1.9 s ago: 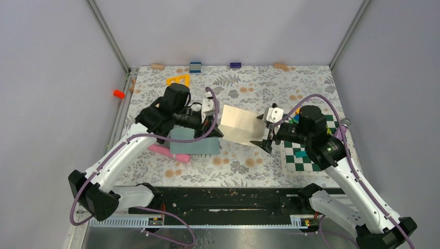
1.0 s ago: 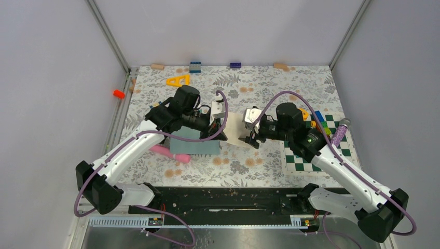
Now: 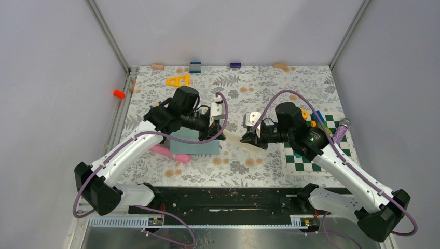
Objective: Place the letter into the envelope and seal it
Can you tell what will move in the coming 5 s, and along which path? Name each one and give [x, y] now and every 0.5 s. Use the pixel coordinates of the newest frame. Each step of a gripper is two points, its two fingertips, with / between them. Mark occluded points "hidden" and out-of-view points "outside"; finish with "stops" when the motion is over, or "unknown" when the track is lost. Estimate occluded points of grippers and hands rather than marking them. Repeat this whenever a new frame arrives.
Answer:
robot's left gripper: [226, 137]/[226, 138] [218, 122]/[220, 145] [223, 121]/[224, 142] [230, 133]/[230, 134] [233, 138]/[233, 138] [234, 139]/[234, 139] [231, 137]/[231, 137] [229, 136]/[229, 136] [227, 137]/[227, 137] [223, 133]/[223, 134] [221, 130]/[221, 131]
robot's right gripper: [240, 140]/[240, 140] [241, 140]/[241, 140] [241, 140]/[241, 140] [241, 139]/[241, 139] [237, 144]/[239, 129] [238, 140]/[238, 138] [241, 143]/[241, 142] [245, 146]/[245, 146] [247, 149]/[247, 148] [250, 152]/[250, 152] [255, 156]/[255, 156]

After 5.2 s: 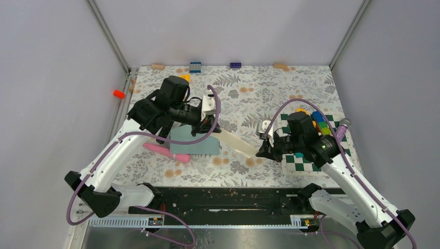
cream paper letter: [234, 142] [232, 127] [235, 121] [237, 115] [238, 110] [238, 109] [239, 108] [239, 108] [239, 112] [240, 124] [238, 132]
robot's left gripper: [221, 130]/[221, 131] [218, 119]/[218, 119] [219, 114]/[219, 115] [218, 109]/[219, 109] [217, 103]/[217, 103] [218, 102]/[218, 102] [219, 102]/[219, 103] [219, 102]/[219, 102] [214, 96]/[218, 106] [216, 93]/[221, 111] [235, 118]/[237, 135]
robot's right gripper: [256, 154]/[256, 154] [259, 147]/[267, 129] [251, 134]/[255, 120] [249, 126]/[251, 117] [249, 122]/[250, 116] [248, 119]/[249, 114] [248, 116]/[248, 113] [248, 115]/[248, 114] [249, 116]/[249, 116] [249, 129]/[249, 129] [249, 137]/[249, 137]

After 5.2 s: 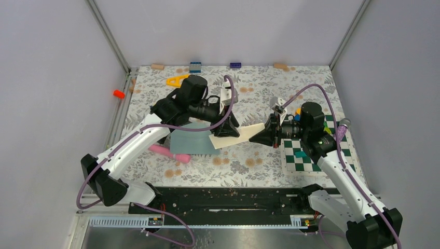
cream paper letter: [238, 136] [239, 135] [239, 128] [239, 127] [237, 134] [236, 140] [238, 138] [241, 134] [246, 129] [250, 125] [251, 115]
robot's left gripper: [239, 126]/[240, 134] [240, 130]/[240, 130] [239, 123]/[239, 123] [238, 120]/[240, 124] [244, 117]/[245, 127] [247, 127]/[247, 129] [247, 129]/[247, 130] [245, 130]/[245, 132] [241, 132]/[241, 135] [239, 134]/[239, 137] [240, 130]/[240, 131]
robot's right gripper: [249, 139]/[249, 139] [250, 145]/[251, 130] [251, 125]/[252, 117] [253, 121]/[253, 121] [252, 126]/[252, 126] [250, 133]/[250, 133] [252, 131]/[252, 131] [257, 126]/[257, 126] [263, 120]/[263, 120] [265, 118]/[265, 118] [263, 121]/[269, 105]

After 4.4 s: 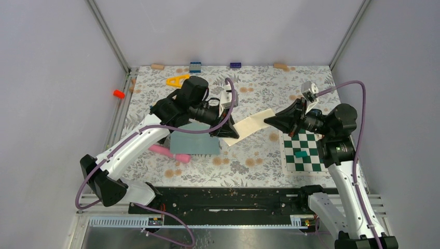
cream paper letter: [250, 127] [251, 118] [249, 105] [238, 92] [235, 92] [240, 102] [246, 111] [248, 106] [249, 98] [248, 102] [240, 128]
robot's left gripper: [240, 134]/[240, 137] [240, 134]/[240, 135] [238, 114]/[238, 114] [234, 104]/[234, 105] [232, 110]/[232, 110] [244, 121]/[244, 121] [246, 121]/[246, 121] [247, 120]/[247, 120] [232, 108]/[237, 101] [217, 87]/[222, 93] [231, 106]/[233, 117]
robot's right gripper: [265, 118]/[265, 118] [263, 124]/[268, 108] [262, 105]/[265, 96] [263, 114]/[274, 95] [271, 113]/[280, 93] [252, 124]/[257, 108] [246, 121]/[248, 111] [247, 112]/[247, 112] [252, 107]/[252, 107] [244, 111]/[244, 111] [242, 129]/[242, 129]

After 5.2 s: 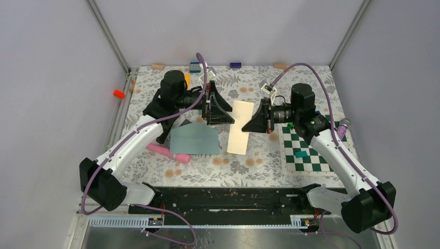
cream paper letter: [240, 127] [241, 127] [239, 125] [238, 120] [238, 119] [238, 120] [241, 119] [247, 116] [253, 114] stops
robot's left gripper: [233, 110]/[235, 120] [239, 115]/[240, 119] [239, 115]/[239, 115] [236, 110]/[237, 110] [237, 109]/[237, 109] [237, 109]/[237, 109] [236, 110]/[237, 112] [202, 98]/[215, 107] [168, 127]/[181, 129] [168, 140]/[178, 139] [168, 143]/[178, 142]
robot's right gripper: [242, 128]/[242, 128] [242, 128]/[242, 128] [242, 127]/[244, 121] [243, 120]/[244, 116] [243, 119]/[243, 117] [243, 119]/[243, 118] [243, 119]/[243, 119] [256, 112]/[256, 112] stops

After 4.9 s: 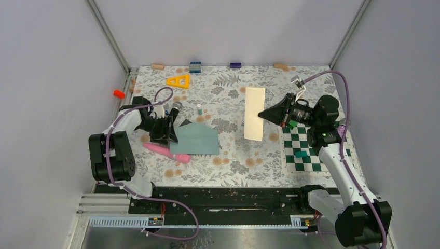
cream paper letter: [254, 113] [254, 114] [254, 114] [254, 114] [254, 114] [254, 114] [255, 114] [258, 119] [261, 128] [264, 138] [265, 142]
teal envelope: [195, 140] [196, 140] [199, 139] [199, 139] [199, 139] [199, 139] [201, 135] [219, 135] [236, 137] [240, 140] [242, 140]
robot's left gripper: [168, 143]/[178, 142] [173, 144]/[178, 142] [178, 142]/[178, 142] [172, 141]/[178, 139] [175, 141]/[181, 139] [179, 142]/[182, 140] [182, 138]/[182, 138] [197, 114]/[197, 114] [226, 133]/[226, 133] [228, 128]/[229, 128] [232, 124]/[232, 125]
robot's right gripper: [259, 113]/[259, 113] [259, 113]/[259, 113] [259, 113]/[259, 113] [259, 113]/[259, 113] [259, 114]/[259, 114] [259, 114]/[259, 114] [259, 113]/[259, 113] [263, 114]/[263, 114] [267, 130]/[267, 130] [267, 142]/[267, 142] [267, 137]/[267, 137]

